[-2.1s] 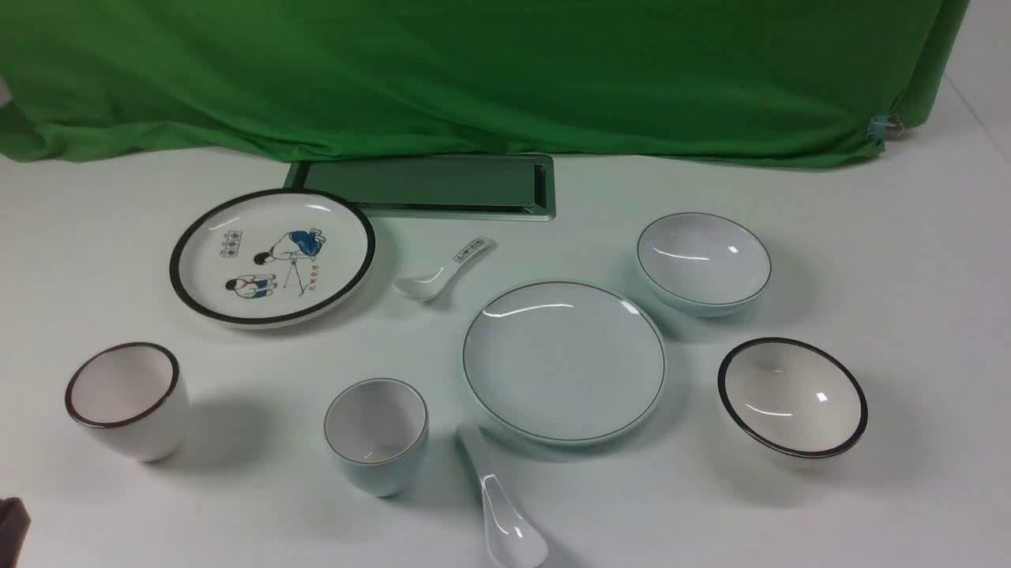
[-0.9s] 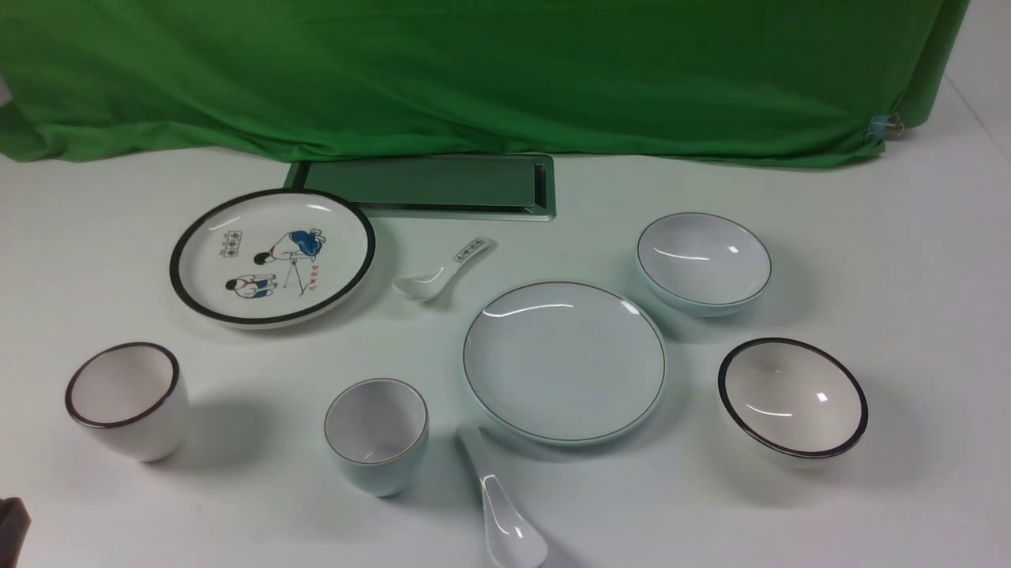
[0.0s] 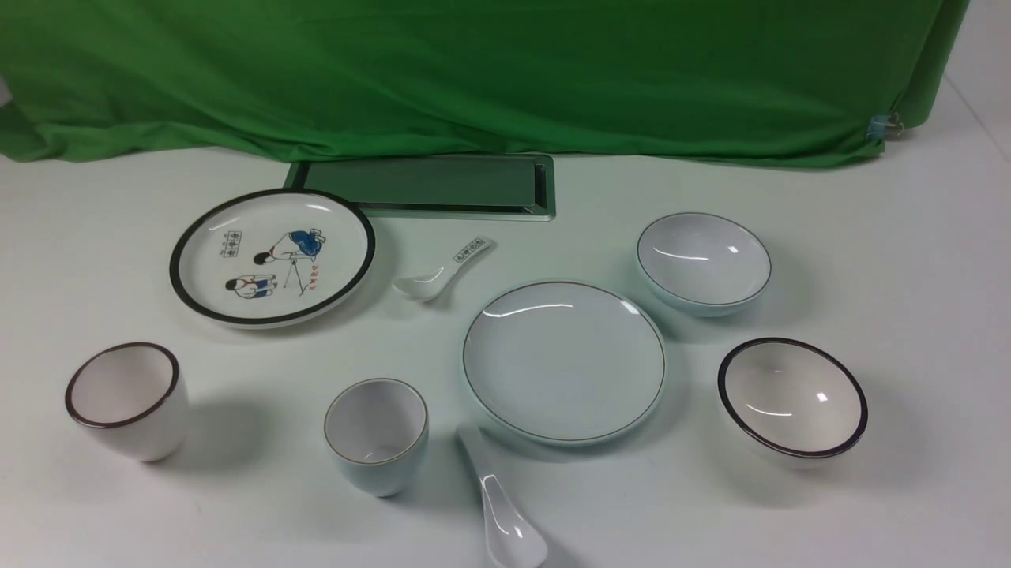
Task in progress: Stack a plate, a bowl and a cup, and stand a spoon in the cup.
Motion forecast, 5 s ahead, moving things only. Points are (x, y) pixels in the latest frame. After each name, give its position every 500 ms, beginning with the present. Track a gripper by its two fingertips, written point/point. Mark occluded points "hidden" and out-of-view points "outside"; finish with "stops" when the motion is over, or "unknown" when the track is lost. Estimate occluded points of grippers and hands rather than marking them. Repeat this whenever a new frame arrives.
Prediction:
pale blue bowl: (703, 263) (703, 263) (703, 263) (703, 263) (695, 261) (656, 251) (572, 328) (555, 346) stops
pale blue cup: (376, 437) (376, 437) (376, 437) (376, 437) (376, 437) (376, 437) (376, 437) (376, 437) (411, 421) (526, 318) (545, 323)
robot's left gripper: outside outside (52, 256)/(54, 256) (236, 349)/(237, 349) (250, 318)/(251, 319) (253, 319)/(254, 320) (258, 321)/(261, 322) (262, 387)/(318, 405) (352, 427)/(360, 430) (523, 256)/(527, 258) (528, 303)/(547, 314)
robot's right gripper: outside outside outside (818, 217)/(822, 216) (735, 264)/(780, 259) (717, 234)/(723, 233) (595, 305)/(601, 303) (604, 304)/(631, 288) (678, 207)/(709, 184) (755, 147)/(790, 116) (761, 142)/(797, 111)

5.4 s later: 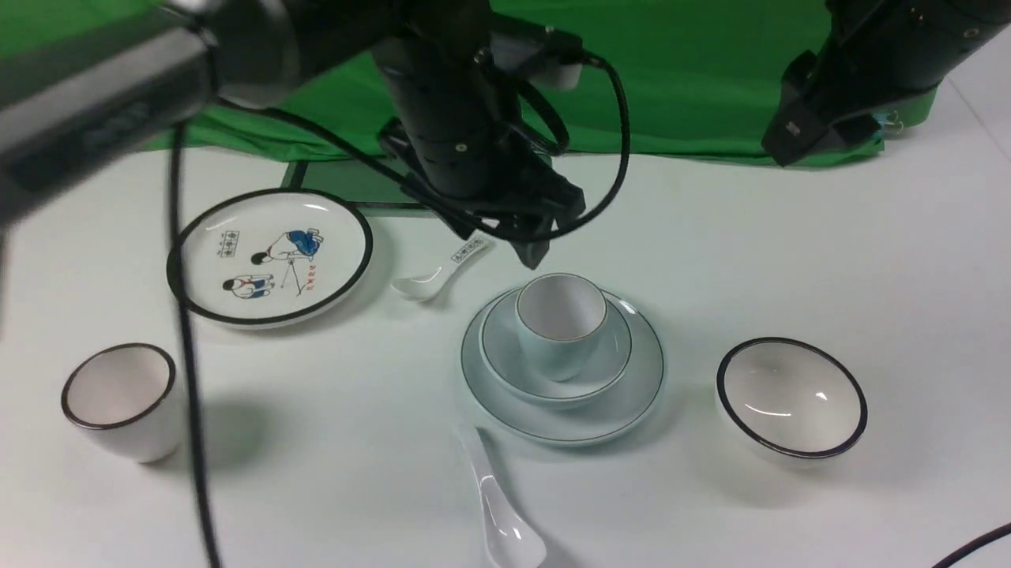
plain white ceramic spoon: (502, 505) (486, 507) (470, 510) (485, 420) (547, 192) (572, 252) (573, 279) stops
robot's left gripper: (480, 232)/(536, 259) (437, 424)/(502, 439) (448, 464)/(509, 468) (414, 464)/(429, 468) (559, 128)/(575, 130) (585, 195)/(599, 198) (506, 209)/(552, 231) (206, 339)/(206, 339) (47, 507)/(47, 507) (34, 509)/(35, 509) (34, 509)/(35, 509)
robot's right gripper: (776, 147)/(812, 115) (800, 116)/(839, 82) (799, 115)/(839, 81) (799, 114)/(838, 80) (821, 90)/(863, 55) (903, 16)/outside outside outside outside outside outside

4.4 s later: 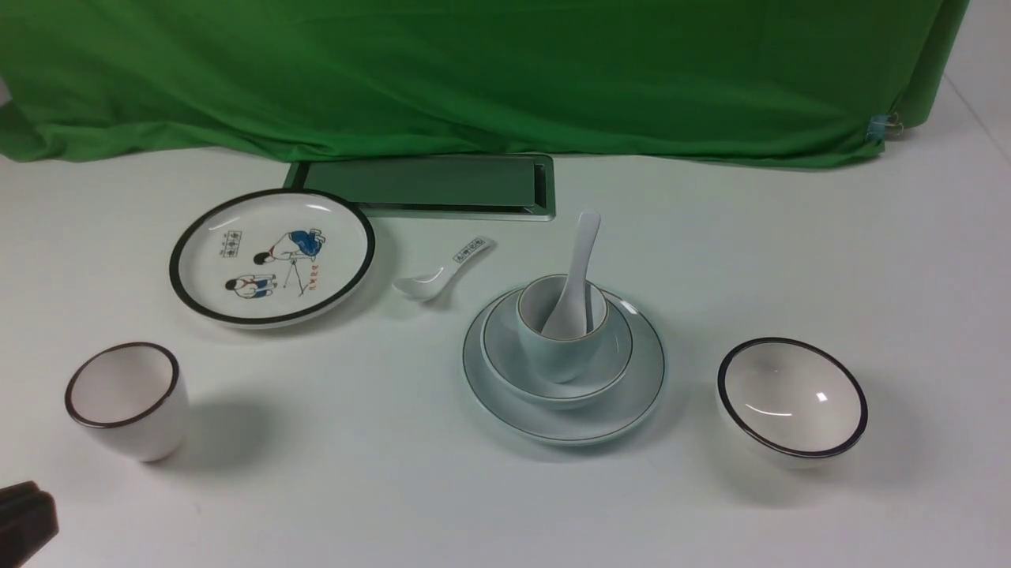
robot's left gripper: (34, 509)/(35, 509) (34, 509)/(35, 509) (34, 509)/(35, 509) (35, 509)/(36, 509) (35, 509)/(36, 509) (22, 497)/(23, 498) outside outside stops

